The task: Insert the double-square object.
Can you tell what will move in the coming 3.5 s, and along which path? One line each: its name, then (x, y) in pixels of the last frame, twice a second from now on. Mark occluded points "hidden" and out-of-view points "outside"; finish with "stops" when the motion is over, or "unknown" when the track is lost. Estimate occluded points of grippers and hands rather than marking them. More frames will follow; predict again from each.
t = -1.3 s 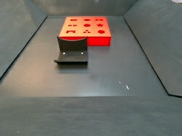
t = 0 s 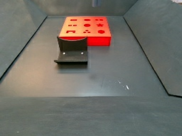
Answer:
blue-grey double-square peg: (96, 3) (90, 4) (84, 4) (79, 5) (74, 6) (71, 9) (71, 12) (71, 16)

